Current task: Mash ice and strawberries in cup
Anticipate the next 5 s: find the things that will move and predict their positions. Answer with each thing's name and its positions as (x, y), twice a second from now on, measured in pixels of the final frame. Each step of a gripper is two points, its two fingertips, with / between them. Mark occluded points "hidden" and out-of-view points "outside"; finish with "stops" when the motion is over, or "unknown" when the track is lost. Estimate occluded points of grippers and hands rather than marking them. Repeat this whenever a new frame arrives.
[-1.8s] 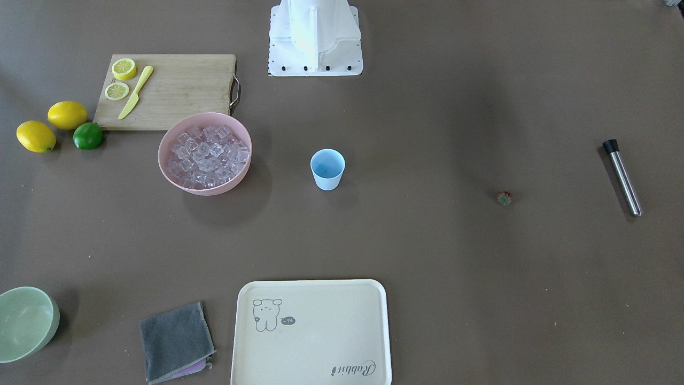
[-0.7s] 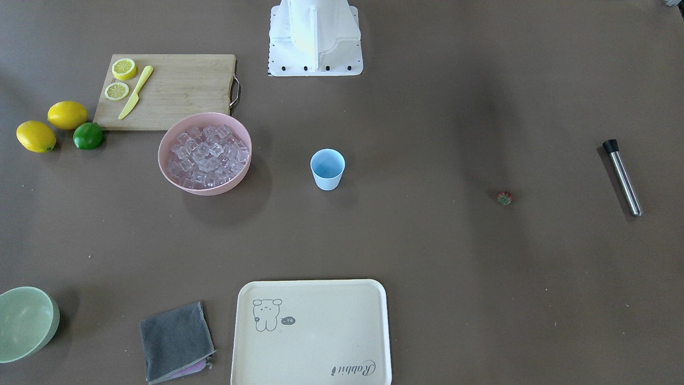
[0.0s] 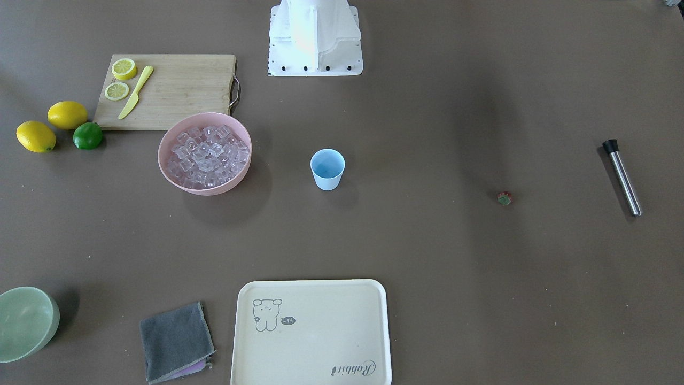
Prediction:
clear ice cube: (219, 154) (219, 154) (219, 154) (219, 154) (219, 154) (219, 154) (219, 154) (219, 154) (221, 155) (225, 156) (246, 156)
robot's right gripper: outside (109, 160)/(57, 175) (202, 145)/(159, 159) (220, 142)/(180, 156) (225, 145)/(191, 160) (228, 145)/(200, 158) (231, 146)/(207, 157) (229, 150)/(212, 158) (223, 155)/(213, 159) (227, 155)/(217, 160) (256, 158)/(244, 162)

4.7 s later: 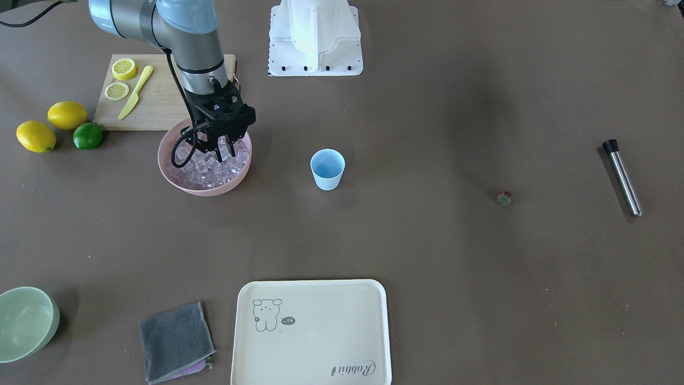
clear ice cube: (227, 156) (257, 156) (288, 155) (319, 155) (325, 156) hidden hidden hidden hidden hidden hidden
robot's right gripper: (232, 156)/(222, 160) (273, 161)/(262, 165) (315, 161)/(304, 165) (328, 159)/(317, 162) (332, 159)/(321, 162) (339, 162)/(329, 165) (334, 161)/(308, 169) (289, 149)/(250, 161) (242, 149)/(202, 159) (237, 152)/(196, 161) (230, 150)/(190, 158)

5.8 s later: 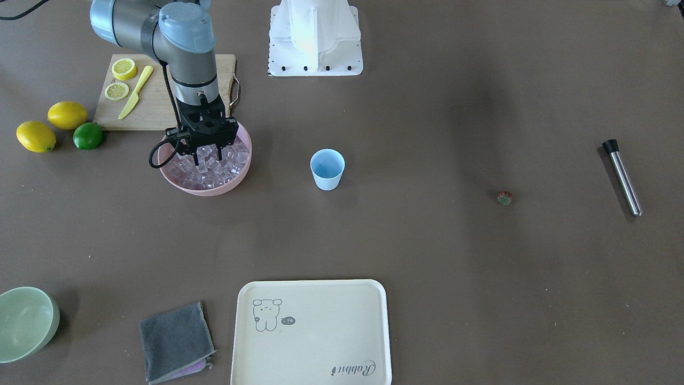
clear ice cube: (201, 155) (200, 157) (200, 159) (199, 161) (198, 161) (199, 161) (200, 161) (202, 161) (203, 162) (222, 161) (259, 157)
robot's right gripper: (222, 157)/(196, 163) (214, 162)/(197, 166) (212, 164)/(195, 168) (210, 165)/(192, 170) (206, 166)/(192, 169) (209, 164)/(193, 168) (211, 162)/(193, 167) (213, 161)/(194, 166) (210, 162)/(198, 166) (209, 163)/(199, 166) (230, 157)/(220, 160)

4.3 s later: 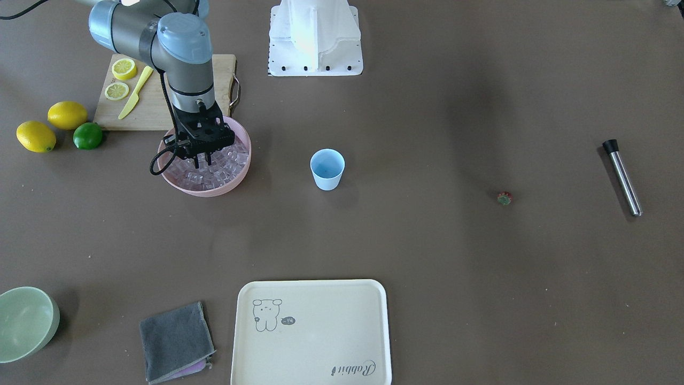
clear ice cube: (203, 163) (241, 159) (278, 155) (316, 151) (331, 156) hidden hidden hidden hidden hidden hidden
robot's right gripper: (209, 163)/(200, 166) (213, 159)/(203, 162) (263, 155)/(253, 158) (325, 151)/(315, 153) (339, 157)/(330, 160) (336, 163)/(325, 166) (309, 151)/(274, 161) (234, 140)/(194, 151) (214, 140)/(175, 151) (211, 149)/(185, 158) (215, 156)/(193, 164)

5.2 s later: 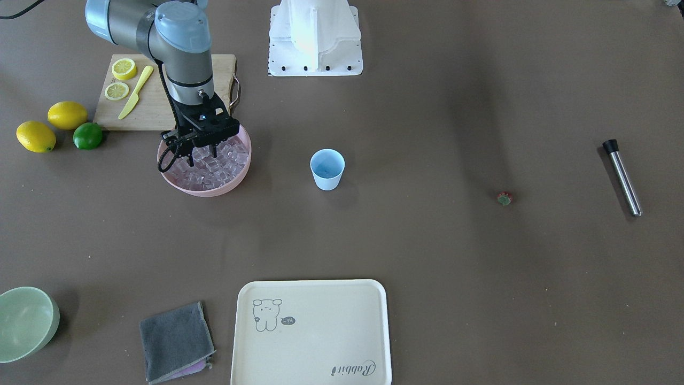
clear ice cube: (201, 152) (200, 154) (200, 156) (200, 157) (200, 157) (232, 159) (264, 160) (299, 160) (332, 159) (328, 166) (326, 169)
robot's right gripper: (213, 156)/(192, 164) (209, 155)/(189, 164) (209, 155)/(192, 162) (207, 156)/(193, 161) (205, 156)/(195, 160) (214, 153)/(205, 157) (260, 160)/(250, 164) (316, 165)/(306, 168) (338, 163)/(328, 166) (333, 162)/(323, 165) (342, 154)/(311, 163)

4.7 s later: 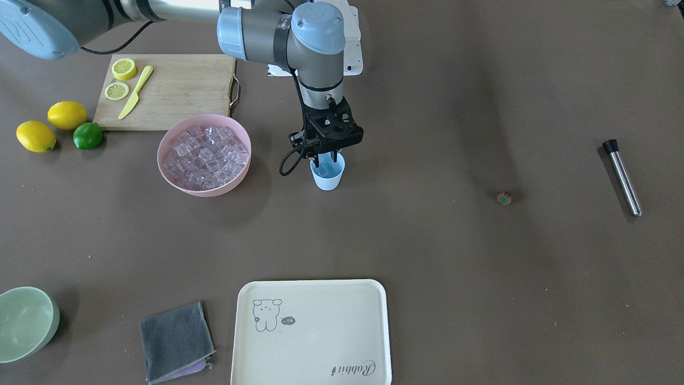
robot's left gripper: outside outside outside outside (669, 160)/(634, 163) (588, 179)/(552, 184) (574, 177)/(537, 184) (541, 175)/(505, 179) (526, 184)/(490, 185) (521, 196)/(488, 196) (513, 198)/(493, 198)
robot's right gripper: (333, 162)/(321, 165) (336, 151)/(300, 162) (250, 168)/(207, 180) (128, 201)/(77, 223) (13, 207)/outside outside outside outside outside outside outside

